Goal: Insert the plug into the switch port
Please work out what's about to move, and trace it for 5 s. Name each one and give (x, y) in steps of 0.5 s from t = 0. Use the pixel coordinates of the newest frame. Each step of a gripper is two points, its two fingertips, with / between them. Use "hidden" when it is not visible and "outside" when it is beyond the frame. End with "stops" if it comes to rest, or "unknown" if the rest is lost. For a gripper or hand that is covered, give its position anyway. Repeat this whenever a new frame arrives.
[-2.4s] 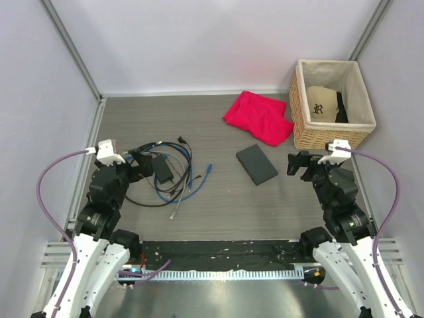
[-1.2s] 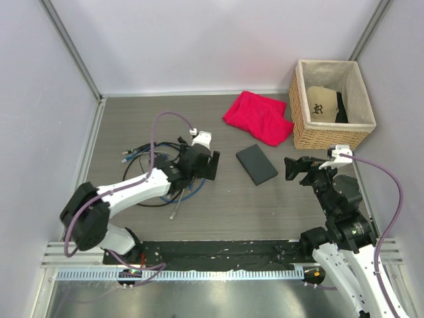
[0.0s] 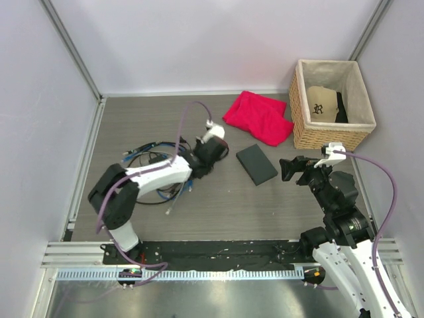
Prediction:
black network switch: (256, 164) (256, 164) (256, 164) (252, 164) (240, 162) (232, 161) stops
blue ethernet cable: (176, 179) (171, 167) (160, 175) (153, 180) (152, 181) (154, 182) (167, 181) (176, 179) (208, 172) (226, 176) (229, 184)
grey ethernet cable: (172, 174) (172, 150) (169, 141) (168, 136) (168, 136) (168, 136) (168, 136) (168, 136) (181, 139) (186, 141) (184, 141)
blue ethernet cable: (166, 158) (171, 146) (165, 136) (161, 130) (161, 130) (161, 130) (161, 130) (161, 130) (175, 137) (177, 141) (174, 140)
black power adapter with cord: (161, 168) (165, 162) (168, 151) (170, 143) (170, 143) (170, 143) (170, 143) (170, 143) (179, 147) (184, 148) (184, 147)
coiled black cable: (157, 172) (157, 156) (157, 145) (156, 138) (156, 138) (156, 138) (157, 138) (159, 139) (170, 147) (175, 150) (174, 150)
robot's left gripper: (198, 153)/(199, 153) (140, 73)/(142, 73) (171, 129)/(173, 129) (168, 168)/(170, 168) (165, 167)/(166, 167) (168, 167)/(170, 168) (183, 158)/(184, 158) (193, 159)/(194, 159) (168, 143)/(192, 141) (169, 164)/(192, 163) (187, 162)/(208, 167)
robot's right gripper: (281, 159)/(305, 158) (277, 161)/(301, 159) (271, 163)/(293, 162) (260, 169)/(282, 171) (250, 172)/(270, 174) (219, 187)/(237, 182) (188, 189)/(200, 181) (184, 185)/(184, 185) (221, 170)/(221, 170) (242, 171)/(243, 171) (244, 185)/(245, 184)

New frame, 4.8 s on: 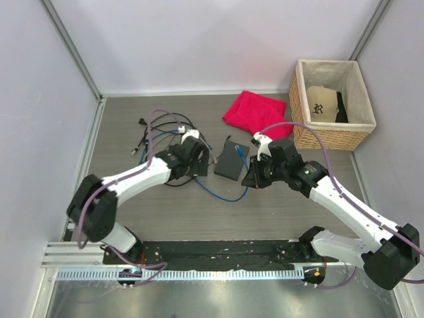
black network switch: (232, 160) (232, 160) (232, 160) (232, 160) (232, 160) (227, 163) (210, 171) (197, 175) stops
blue ethernet cable: (229, 184) (230, 185) (236, 187) (241, 187) (242, 192) (239, 194) (230, 201) (225, 209) stops
grey ethernet cable: (184, 141) (180, 139) (158, 131) (147, 126) stops
blue ethernet cable: (174, 140) (169, 139) (149, 129) (144, 125) stops
black power adapter with cord: (184, 147) (179, 146) (159, 140) (148, 137) stops
coiled black cable: (174, 150) (169, 147) (150, 135) (143, 132) stops
robot's left gripper: (180, 168)/(202, 170) (183, 162)/(201, 168) (142, 155)/(160, 156) (164, 149)/(187, 149) (214, 156)/(234, 164) (225, 154)/(244, 164) (197, 168)/(216, 177) (182, 156)/(206, 163) (157, 153)/(184, 158) (138, 157)/(165, 159) (135, 157)/(162, 156)
robot's right gripper: (244, 183)/(245, 182) (245, 184)/(246, 184) (256, 180)/(256, 179) (261, 188)/(262, 187) (261, 190)/(262, 190) (260, 192)/(260, 192) (254, 196)/(254, 196) (245, 207)/(252, 206) (240, 194)/(257, 190) (197, 201)/(207, 196) (183, 205)/(189, 203)

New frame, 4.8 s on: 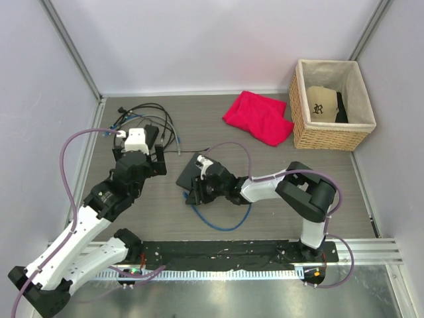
blue ethernet cable: (225, 209) (222, 213) (231, 209) (252, 196) (252, 196) (252, 195) (252, 195) (253, 193) (253, 193) (254, 192) (260, 186)
robot's left gripper: (135, 157)/(162, 156) (139, 158)/(165, 157) (148, 162)/(173, 161) (180, 175)/(198, 169) (201, 174)/(213, 169) (209, 176)/(215, 174) (213, 175)/(213, 175) (212, 174)/(212, 174) (212, 174)/(212, 174) (209, 174)/(213, 171) (186, 153)/(206, 150)
robot's right gripper: (186, 202)/(193, 200) (185, 209)/(187, 208) (199, 207)/(199, 207) (219, 193)/(219, 193) (218, 188)/(218, 188) (220, 188)/(220, 188) (220, 188)/(220, 188) (219, 183)/(223, 179) (216, 185)/(219, 182) (216, 180)/(217, 180) (226, 176)/(226, 176)

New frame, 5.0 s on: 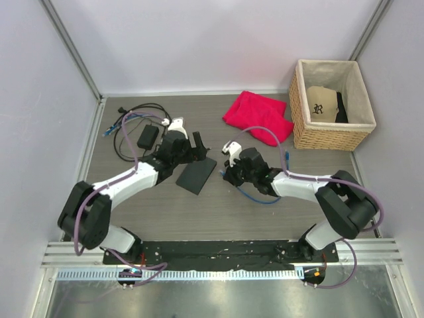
blue ethernet cable: (260, 185) (260, 182) (260, 179) (260, 178) stops
robot's left gripper: (186, 153)/(205, 150) (187, 153)/(204, 153) (190, 158)/(206, 158) (192, 158)/(206, 158) (192, 159)/(207, 158) (193, 158)/(207, 158) (195, 159)/(209, 161) (196, 159)/(209, 161) (197, 159)/(209, 161) (196, 161)/(212, 163) (181, 153)/(200, 153)
robot's right gripper: (226, 176)/(226, 176) (226, 175)/(227, 175) (225, 172)/(225, 171) (223, 169)/(223, 169) (222, 170)/(222, 169) (221, 169)/(222, 168) (220, 168)/(221, 167) (220, 168)/(221, 168) (220, 168)/(221, 167) (222, 172)/(224, 169) (222, 172)/(237, 158)

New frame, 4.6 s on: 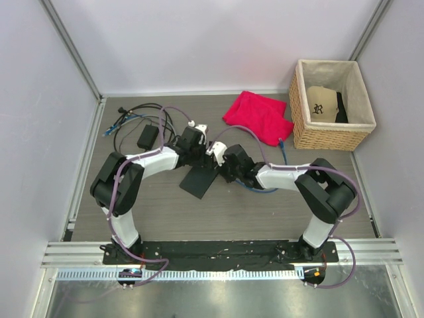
grey ethernet cable: (148, 126) (148, 126) (148, 126) (149, 121) (157, 114) (187, 127) (222, 173) (235, 179) (253, 188) (261, 190) (262, 189)
robot's left gripper: (197, 162)/(213, 164) (177, 149)/(195, 149) (176, 148)/(185, 147) (177, 148)/(179, 148) (155, 61)/(158, 61) (212, 148)/(214, 149) (226, 193)/(228, 195) (224, 200)/(225, 202) (220, 182)/(227, 199) (199, 168)/(216, 170) (211, 172)/(223, 166)
robot's right gripper: (221, 173)/(225, 169) (225, 171)/(241, 157) (231, 168)/(249, 156) (231, 168)/(249, 156) (233, 165)/(252, 153) (242, 165)/(263, 156) (240, 183)/(256, 170) (229, 204)/(237, 188) (231, 196)/(231, 196) (231, 191)/(232, 191) (228, 189)/(228, 188)

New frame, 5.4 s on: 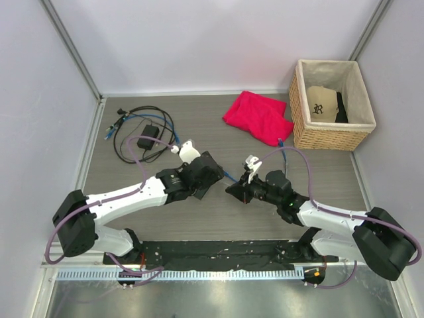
robot's left gripper: (211, 177)/(222, 170) (211, 180)/(218, 176) (217, 178)/(218, 177) (219, 177)/(219, 177) (218, 178)/(218, 177) (188, 169)/(207, 159) (180, 161)/(201, 160) (186, 162)/(206, 164) (187, 162)/(206, 164) (188, 162)/(207, 164) (191, 162)/(209, 165)
robot's right gripper: (227, 188)/(228, 188) (227, 189)/(227, 189) (225, 194)/(227, 192) (221, 189)/(228, 181) (221, 184)/(223, 182) (223, 186)/(224, 184) (224, 183)/(226, 181) (221, 181)/(222, 180) stops

